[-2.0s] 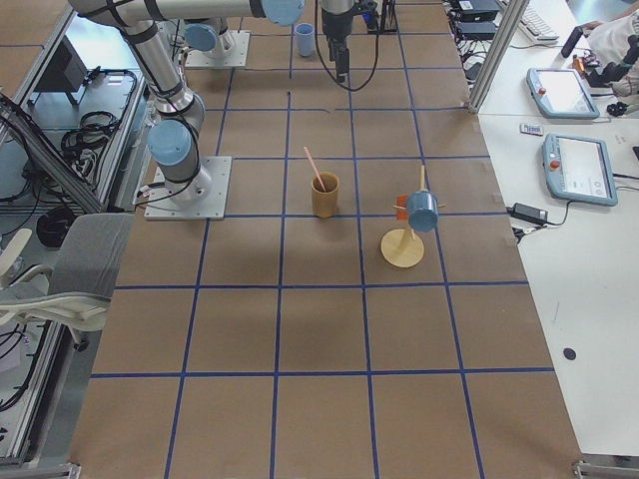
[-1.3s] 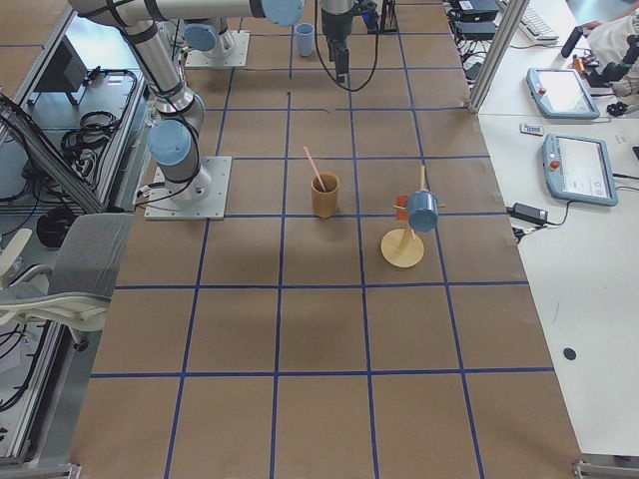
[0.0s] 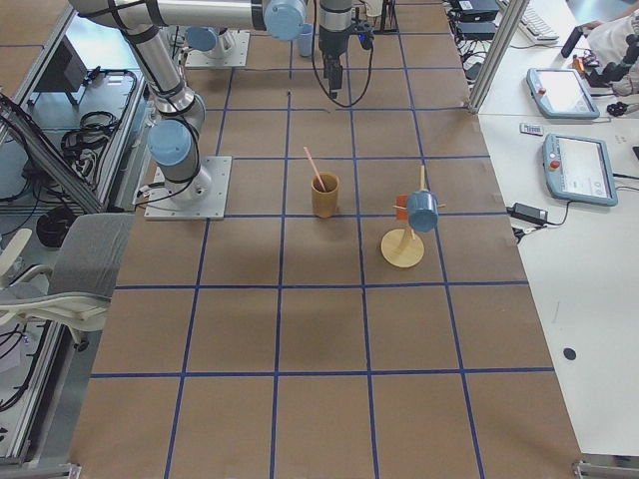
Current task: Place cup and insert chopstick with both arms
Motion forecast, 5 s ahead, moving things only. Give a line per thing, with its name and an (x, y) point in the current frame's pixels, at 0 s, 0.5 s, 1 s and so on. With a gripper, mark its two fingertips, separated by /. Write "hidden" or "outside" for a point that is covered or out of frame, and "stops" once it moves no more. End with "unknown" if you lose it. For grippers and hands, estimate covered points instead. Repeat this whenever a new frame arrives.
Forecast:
light blue cup: (305, 40) hidden hidden hidden (313, 34) (326, 43) (337, 50) hidden hidden (353, 95) (353, 95)
pink chopstick: (318, 174) (318, 174) (318, 174) (318, 174) (318, 176) (320, 176) (322, 174) (326, 160) (328, 138) (330, 117) (335, 95)
robot's left gripper: outside (313, 16)/(313, 30) (304, 31)/(303, 46) (303, 37)/(303, 44) (312, 35)/(312, 36) (333, 42)/(333, 42) (348, 69)/(348, 70) (350, 91)/(351, 92) (355, 89)/(356, 96) (354, 49)/(356, 63) outside/(330, 13)
robot's right gripper: (327, 80)/(332, 99) (326, 84)/(331, 103) (320, 113)/(319, 134) (314, 138)/(308, 158) (313, 148)/(306, 166) (308, 158)/(306, 163) (306, 159)/(305, 161) (310, 139)/(310, 141) (309, 110)/(309, 112) (312, 93)/(312, 95) (328, 65)/(327, 68)

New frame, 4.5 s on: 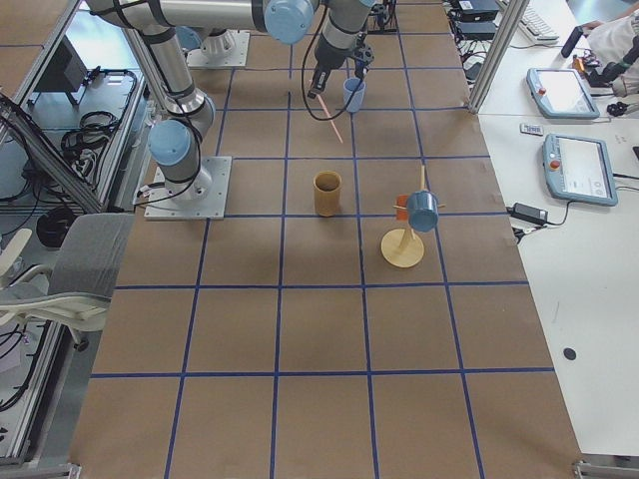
pink chopstick: (329, 118) (335, 96) (340, 74) (344, 64) (345, 71) (346, 77) stops
robot's left gripper: (355, 52)/(357, 66) (329, 1)/(331, 15) outside outside stops
robot's right gripper: (312, 94)/(311, 96) (327, 67)/(327, 69) (332, 47)/(331, 49) (326, 42)/(325, 44) (329, 49)/(328, 51) (332, 51)/(330, 56) (348, 40)/(341, 58) (356, 40)/(357, 60) (348, 39)/(351, 58) (349, 42)/(352, 62) (349, 47)/(354, 68)

